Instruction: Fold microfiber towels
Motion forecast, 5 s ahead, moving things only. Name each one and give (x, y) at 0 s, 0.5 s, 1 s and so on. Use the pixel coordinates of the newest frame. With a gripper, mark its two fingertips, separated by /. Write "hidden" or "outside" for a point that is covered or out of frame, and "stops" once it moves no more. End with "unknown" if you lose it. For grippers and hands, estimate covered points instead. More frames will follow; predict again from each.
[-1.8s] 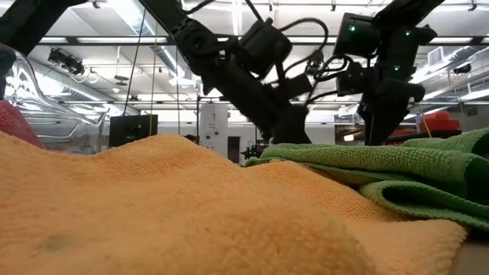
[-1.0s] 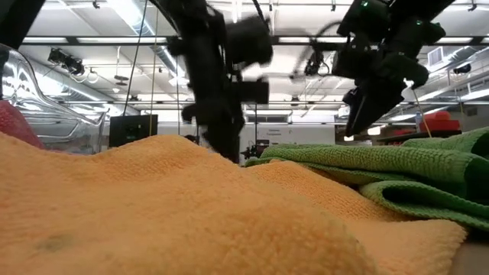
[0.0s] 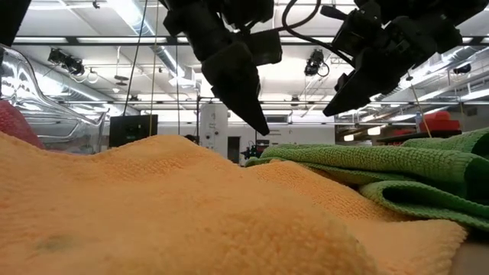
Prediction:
robot's left gripper: (267, 133)/(267, 132) (274, 128)/(274, 128) (277, 126)/(277, 126) (283, 139)/(283, 139) (265, 187)/(265, 187) (268, 186)/(268, 186) (265, 187)/(266, 187) (265, 187)/(265, 187) (265, 187)/(265, 187) (259, 183)/(259, 183) (263, 172)/(262, 176)
robot's right gripper: (333, 107)/(325, 114) (341, 116)/(333, 121) (351, 134)/(343, 138) (364, 156)/(357, 157) (369, 178)/(363, 176) (324, 185)/(320, 182) (337, 156)/(334, 157) (366, 174)/(360, 175) (369, 185)/(368, 185) (359, 164)/(358, 164) (349, 147)/(349, 147)

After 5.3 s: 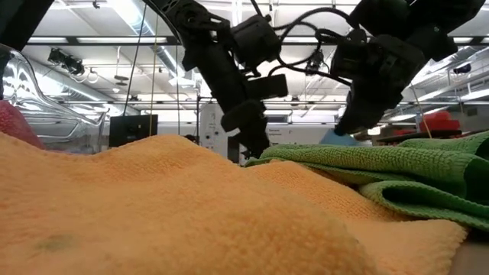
blue microfiber towel: (335, 154) (323, 150) (317, 147) (314, 146) (310, 145) (303, 144) (258, 150) (243, 155) (241, 156) (244, 155) (246, 153)
robot's left gripper: (274, 160)/(274, 163) (311, 135)/(310, 134) (318, 127)/(313, 127) (323, 118)/(319, 118) (318, 123)/(315, 123) (305, 129)/(305, 129) (245, 137)/(244, 136) (214, 148)/(211, 147) (215, 149)/(212, 149) (216, 149)/(215, 148) (235, 146)/(235, 146)
robot's right gripper: (336, 134)/(336, 134) (321, 125)/(321, 125) (318, 119)/(318, 119) (321, 113)/(321, 113) (316, 109)/(315, 109) (318, 111)/(316, 115) (331, 140)/(325, 143) (322, 172)/(318, 172) (344, 171)/(341, 174) (351, 179)/(349, 180) (360, 181)/(356, 180)

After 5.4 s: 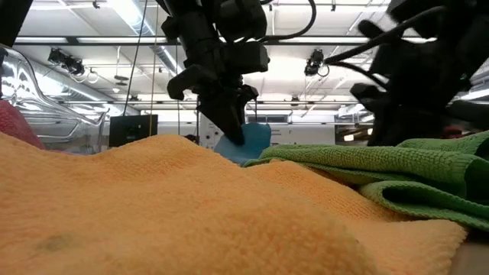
blue microfiber towel: (248, 152) (255, 148) (258, 147) (258, 147) (258, 147) (264, 141) (274, 132) (284, 123) (288, 122) (294, 125) (305, 127)
robot's left gripper: (244, 143)/(241, 143) (252, 137)/(251, 137) (254, 135)/(253, 135) (254, 135)/(252, 136) (252, 136)/(251, 136) (253, 119)/(251, 119) (262, 96)/(261, 96) (274, 88)/(271, 88) (275, 87)/(273, 88) (278, 92)/(275, 92) (294, 91)/(292, 91)
robot's right gripper: (370, 163)/(366, 161) (400, 177)/(388, 171) (350, 154)/(339, 151) (359, 175)/(349, 175) (358, 179)/(356, 179) (368, 149)/(367, 149) (412, 182)/(400, 179) (369, 140)/(356, 138) (308, 148)/(301, 145) (341, 149)/(323, 151) (366, 147)/(347, 150)

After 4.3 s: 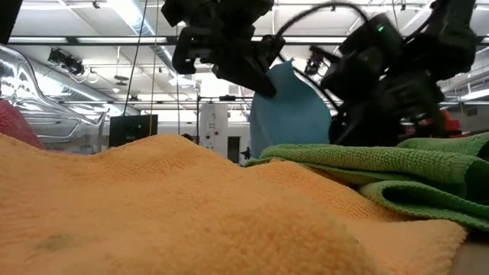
blue microfiber towel: (290, 125) (300, 125) (312, 132) (328, 140) (340, 149) (343, 154) stops
robot's left gripper: (276, 92)/(274, 92) (285, 87)/(283, 88) (306, 90)/(305, 91) (326, 121)/(324, 122) (339, 145)/(338, 146) (346, 140)/(342, 148) (330, 135)/(327, 142) (296, 156)/(295, 161) (278, 163)/(277, 167) (277, 168)/(276, 172) (273, 166)/(273, 170)
robot's right gripper: (325, 162)/(309, 164) (363, 141)/(343, 145) (384, 148)/(365, 152) (388, 137)/(373, 141) (386, 142)/(372, 144) (393, 149)/(381, 151) (389, 137)/(381, 138) (351, 149)/(344, 147) (322, 169)/(318, 164) (323, 179)/(320, 173) (328, 160)/(320, 158)

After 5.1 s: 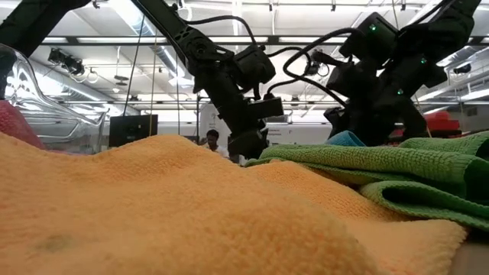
robot's left gripper: (273, 166)/(273, 169) (286, 159)/(285, 163) (292, 161)/(292, 163) (295, 170)/(292, 173) (307, 150)/(303, 154) (325, 128)/(322, 129) (322, 121)/(325, 122) (334, 105)/(341, 106) (348, 121)/(362, 131) (346, 140)/(358, 154) (346, 140)/(356, 150)
robot's right gripper: (330, 161)/(322, 159) (328, 165)/(322, 163) (334, 167)/(328, 165) (347, 162)/(337, 160) (358, 164)/(342, 159) (363, 164)/(345, 156) (361, 136)/(348, 132) (352, 131)/(342, 129) (344, 132)/(336, 129) stops

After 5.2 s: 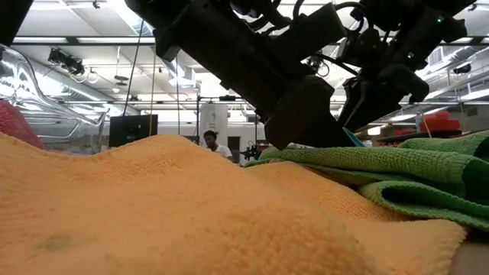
blue microfiber towel: (342, 154) (330, 147) (318, 146) (315, 147) (308, 147) (301, 148) stops
robot's left gripper: (347, 141)/(354, 148) (329, 124)/(330, 125) (312, 128)/(313, 128) (309, 128)/(311, 128) (307, 123)/(308, 123) (297, 132)/(298, 132) (250, 139)/(248, 144) (220, 156)/(217, 163) (227, 173)/(225, 177) (244, 152)/(243, 153) (249, 169)/(248, 171)
robot's right gripper: (345, 132)/(337, 129) (345, 96)/(329, 99) (343, 130)/(327, 124) (346, 148)/(329, 139) (337, 159)/(329, 153) (325, 155)/(321, 153) (321, 159)/(316, 157) (330, 161)/(325, 160) (333, 162)/(328, 161) (336, 165)/(331, 164) (328, 156)/(323, 155)

